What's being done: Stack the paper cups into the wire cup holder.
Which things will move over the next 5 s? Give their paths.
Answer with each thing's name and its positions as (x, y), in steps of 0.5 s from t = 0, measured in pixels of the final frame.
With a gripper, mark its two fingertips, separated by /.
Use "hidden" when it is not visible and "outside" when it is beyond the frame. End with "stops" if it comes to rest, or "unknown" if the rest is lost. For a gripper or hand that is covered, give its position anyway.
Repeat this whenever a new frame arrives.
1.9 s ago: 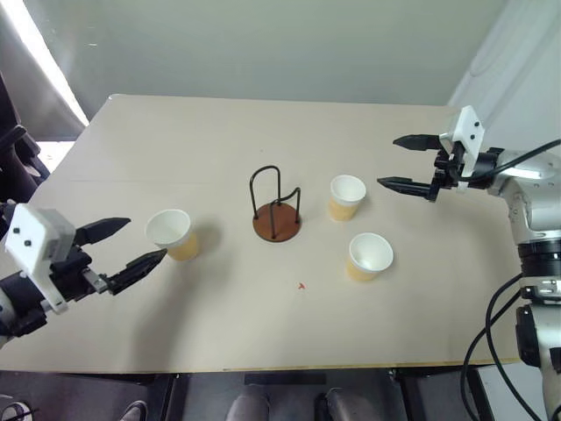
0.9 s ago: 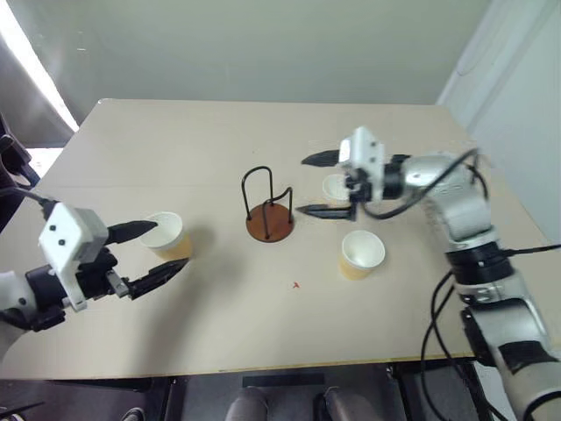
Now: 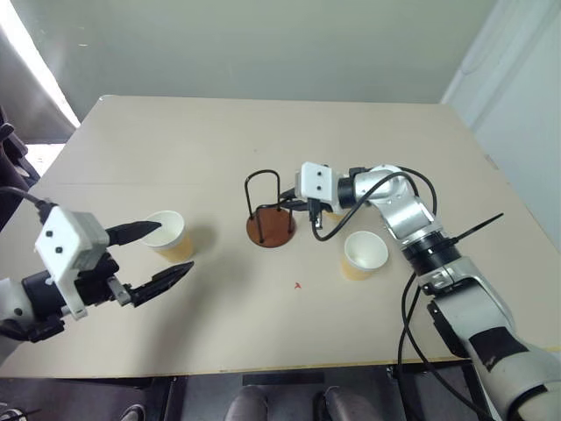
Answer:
wire cup holder with wooden base: (270, 211) (283, 222) (297, 258) (306, 276) (304, 281) (301, 284) stops
yellow paper cup: (366, 255) (366, 255) (366, 255) (366, 255) (366, 255) (366, 255) (366, 255) (366, 255) (366, 255) (366, 244) (338, 209)
left gripper: (162, 224)/(195, 261) (168, 227)/(198, 266) (195, 254)/(214, 300) (206, 268)/(222, 317) (206, 268)/(222, 318) (211, 261)/(226, 311) (223, 243)/(236, 295) (236, 229)/(246, 282) (228, 231)/(242, 283) (223, 230)/(237, 282) (218, 242)/(230, 292)
right gripper: (279, 196)/(279, 204) (293, 227)/(294, 233) (308, 263)/(310, 268) (318, 280)/(321, 285) (316, 282)/(320, 288) (322, 272)/(328, 285) (344, 244)/(355, 275) (359, 226)/(374, 272) (354, 248)/(372, 289) (373, 249)/(367, 264) (364, 207)/(347, 234)

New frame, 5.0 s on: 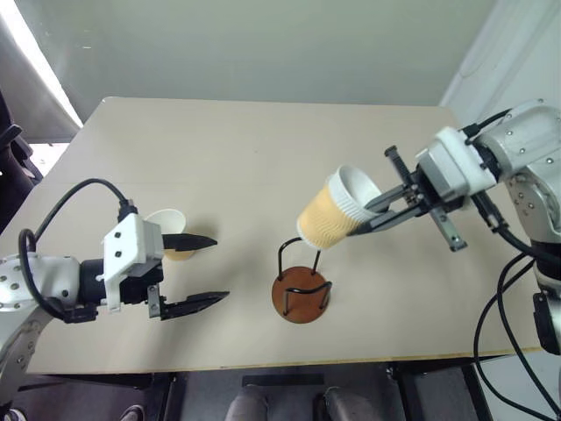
yellow paper cup: (338, 209) (323, 235) (308, 268) (302, 281) stops
yellow paper cup: hidden (336, 196) (336, 196) (336, 196) (336, 196) (337, 195) (349, 162) (337, 212) (315, 239) (305, 263) (301, 274)
left gripper: (218, 242)/(230, 292) (220, 242)/(232, 292) (220, 241)/(233, 291) (204, 210)/(227, 253) (194, 192)/(224, 230) (196, 193)/(227, 232) (204, 207)/(227, 250) (221, 245)/(227, 299) (222, 254)/(226, 311) (222, 254)/(228, 311) (171, 214)/(189, 264)
right gripper: (364, 207)/(347, 234) (342, 236)/(330, 259) (318, 217)/(332, 261) (316, 188)/(328, 232) (327, 184)/(330, 214) (335, 198)/(333, 211) (362, 166)/(351, 181) (356, 211)/(344, 233) (333, 234)/(327, 258) (311, 244)/(325, 274) (331, 194)/(347, 241)

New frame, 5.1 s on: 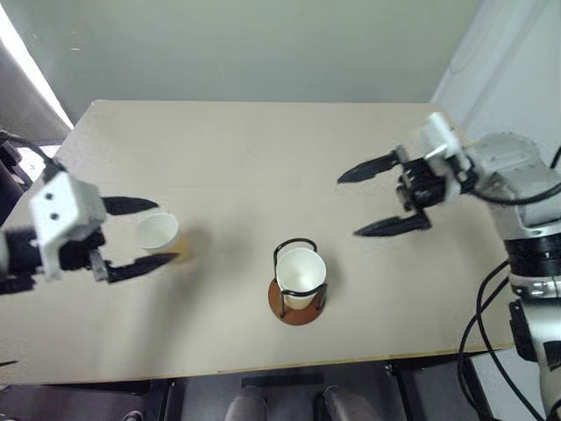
yellow paper cup: (163, 239) (163, 239) (162, 237) (167, 226) (224, 204) (279, 207) (296, 230) (298, 243) (302, 260) (303, 273) (297, 275)
left gripper: (160, 205)/(181, 253) (142, 215)/(160, 261) (143, 226)/(157, 262) (165, 236)/(170, 241) (211, 212)/(216, 220) (257, 212)/(261, 224) (275, 236)/(276, 246) (278, 246)/(274, 259) (284, 255)/(269, 274) (297, 227)/(259, 279) (221, 175)/(219, 232)
right gripper: (337, 182)/(352, 233) (350, 173)/(361, 221) (357, 171)/(366, 217) (357, 181)/(369, 230) (365, 203)/(385, 261) (366, 219)/(389, 281) (363, 223)/(383, 285) (364, 218)/(381, 282) (366, 205)/(381, 271) (366, 204)/(381, 268) (378, 182)/(387, 232)

